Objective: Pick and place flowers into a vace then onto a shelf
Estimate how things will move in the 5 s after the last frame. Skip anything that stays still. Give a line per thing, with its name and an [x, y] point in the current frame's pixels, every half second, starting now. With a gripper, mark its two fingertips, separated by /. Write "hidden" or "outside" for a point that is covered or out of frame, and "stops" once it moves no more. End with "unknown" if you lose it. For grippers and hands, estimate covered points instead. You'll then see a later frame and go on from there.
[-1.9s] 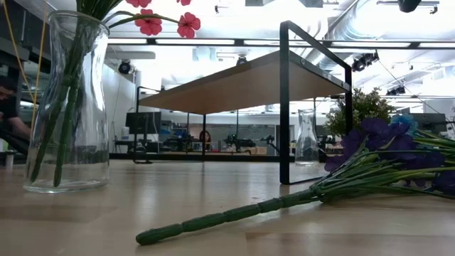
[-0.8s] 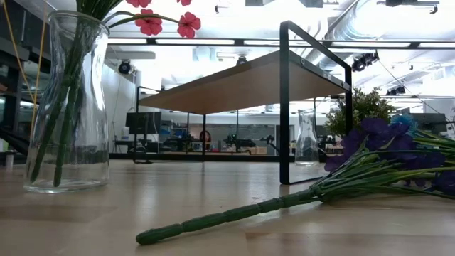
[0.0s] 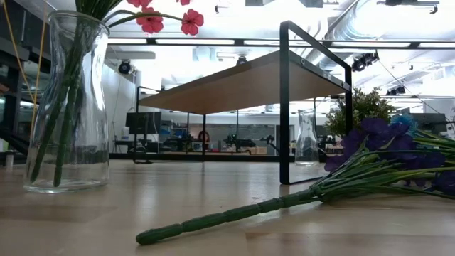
artificial flower with thick green stem: hidden [74, 18] [77, 31] [78, 38] [78, 42] [78, 45] [76, 53] [77, 77] stops

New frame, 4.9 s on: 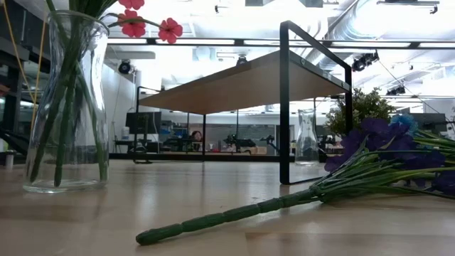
robot's right gripper: outside outside outside outside outside outside outside outside outside outside/[387, 11] outside/[421, 8]

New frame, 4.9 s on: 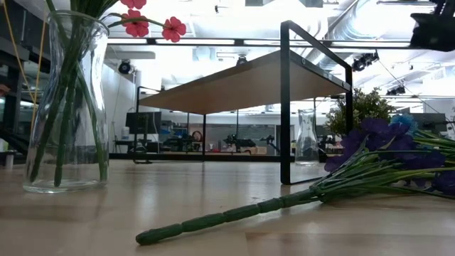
robot's right gripper: outside/[417, 10] outside/[420, 40] [439, 30]/[443, 61] [431, 64]/[450, 83] [416, 59]/[437, 80] [397, 76]/[423, 86] [375, 97]/[397, 99] [368, 101]/[384, 101] [366, 100]/[383, 101] [368, 100]/[385, 103] [384, 113]/[401, 109]

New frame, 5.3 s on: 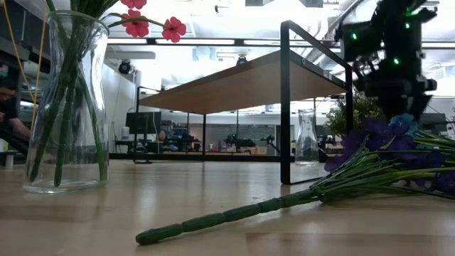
robot's right gripper: [397, 135]/[412, 129] [389, 142]/[407, 138] [375, 142]/[396, 140] [370, 148]/[392, 148] [371, 170]/[394, 166] [363, 169]/[387, 167] [367, 169]/[387, 167] [371, 169]/[390, 166] [375, 169]/[389, 167] [379, 168]/[384, 167] [380, 164]/[381, 164]

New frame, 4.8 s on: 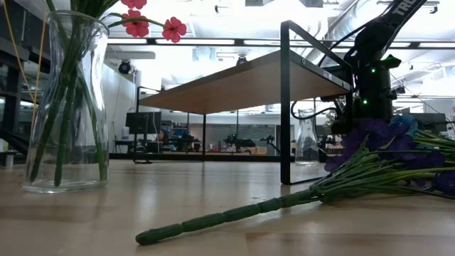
red rose with thin stem: hidden [370, 133] [371, 98] [362, 48] [330, 11] hidden [301, 14] [302, 23] [304, 35] [307, 38] [307, 40]
robot's right gripper: [381, 168]/[382, 167] [370, 147]/[370, 147] [354, 97]/[354, 97] [343, 36]/[344, 36] outside outside [295, 3]/[295, 3] [298, 17]/[298, 17] [302, 22]/[302, 22] stops

